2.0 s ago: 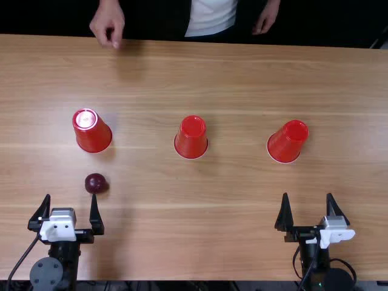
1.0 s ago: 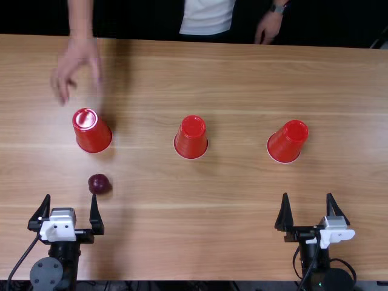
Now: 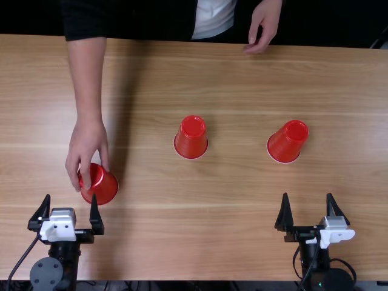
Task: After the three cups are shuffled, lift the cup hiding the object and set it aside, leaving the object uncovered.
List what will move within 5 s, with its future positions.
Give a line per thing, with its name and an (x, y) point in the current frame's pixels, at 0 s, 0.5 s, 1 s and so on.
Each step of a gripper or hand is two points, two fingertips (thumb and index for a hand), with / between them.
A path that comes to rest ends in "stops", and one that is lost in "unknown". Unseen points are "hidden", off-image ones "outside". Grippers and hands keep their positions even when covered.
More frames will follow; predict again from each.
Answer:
red plastic cup: (99, 184) (93, 137) (92, 133) (113, 157) (209, 177) (274, 141) (268, 137) (263, 134) (185, 139) stops
red plastic cup: (191, 138) (191, 138) (191, 138) (191, 138) (191, 138) (191, 138) (195, 145) (199, 153) (268, 153) (278, 141) (278, 138)
red plastic cup: (287, 142) (287, 142) (287, 142) (243, 112) (132, 111) (101, 137) stops
hand on the left: (107, 171)/(87, 188) (101, 122)/(82, 137) (103, 109)/(82, 123) (112, 130)/(112, 145) (210, 145)/(215, 167) (278, 119)/(280, 133) (240, 125)/(240, 139) (201, 132)/(200, 145) (267, 126)/(272, 146) (280, 117)/(283, 134) (180, 57)/(175, 69)
hand on the right: (252, 42)/(244, 50) (250, 50)/(247, 60) (276, 104)/(292, 126) (240, 78)/(244, 100) (137, 78)/(123, 96) (105, 97)/(92, 120) (180, 97)/(177, 120) (255, 98)/(262, 119) (187, 100)/(185, 124) (178, 107)/(181, 128) (213, 63)/(213, 74)

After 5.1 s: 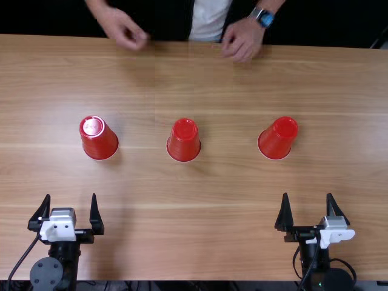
left gripper: (48, 195)/(94, 194) (48, 195)/(94, 194) (48, 195)/(94, 194) (45, 194)/(92, 193) (34, 187)/(85, 186) (18, 175)/(75, 173) (17, 177)/(74, 175) (15, 178)/(73, 176) (18, 177)/(75, 172) (25, 173)/(82, 168) (28, 172)/(84, 167)
right gripper: (286, 193)/(329, 193) (286, 193)/(329, 193) (286, 193)/(329, 193) (292, 193)/(338, 194) (305, 185)/(355, 186) (314, 165)/(369, 166) (310, 163)/(366, 164) (307, 161)/(363, 162) (289, 153)/(343, 151) (242, 136)/(296, 128) (203, 127)/(254, 116)
hand on the left: (147, 38)/(139, 48) (131, 31)/(125, 33) (137, 23)/(131, 19) (156, 17)/(151, 13) (149, 19)/(145, 18) (138, 24)/(133, 25) (145, 24)/(140, 25) (151, 24)/(147, 25) (152, 27)/(147, 28) (154, 30)/(149, 30) (155, 32)/(150, 31)
hand on the right: (224, 48)/(224, 56) (247, 35)/(244, 39) (273, 31)/(270, 34) (290, 36)/(287, 40) (283, 32)/(281, 36) (268, 23)/(265, 26) (274, 25)/(271, 28) (279, 27)/(276, 30) (280, 29)/(277, 33) (282, 33)/(279, 36) (284, 34)/(281, 38)

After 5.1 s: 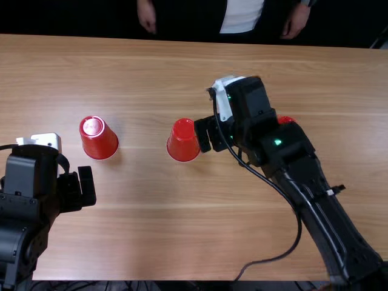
red plastic cup: (184, 140) (184, 140) (184, 140) (184, 140) (183, 140) (183, 141) (181, 130) (199, 124) (225, 160) (225, 169) (221, 175)
right gripper: (198, 127)/(249, 115) (181, 133)/(228, 118) (172, 134)/(216, 118) (169, 136)/(212, 120) (170, 136)/(202, 122) (173, 136)/(195, 124) (174, 125)/(197, 115) (196, 123)/(221, 114) (220, 156)/(245, 147) (219, 165)/(244, 157) (215, 171)/(238, 163)

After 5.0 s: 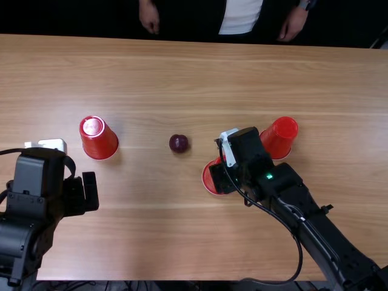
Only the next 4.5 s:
left gripper: (32, 176)/(88, 173) (33, 177)/(89, 173) (33, 179)/(89, 175) (28, 187)/(86, 180) (28, 199)/(83, 190) (35, 208)/(85, 200) (45, 205)/(90, 199) (51, 200)/(97, 198) (58, 195)/(104, 196) (60, 194)/(105, 196)
right gripper: (215, 171)/(238, 163) (207, 174)/(248, 161) (221, 151)/(274, 143) (271, 166)/(326, 168) (300, 196)/(351, 200) (294, 214)/(339, 216) (292, 208)/(336, 210) (291, 202)/(335, 205) (291, 197)/(333, 200) (290, 195)/(333, 198)

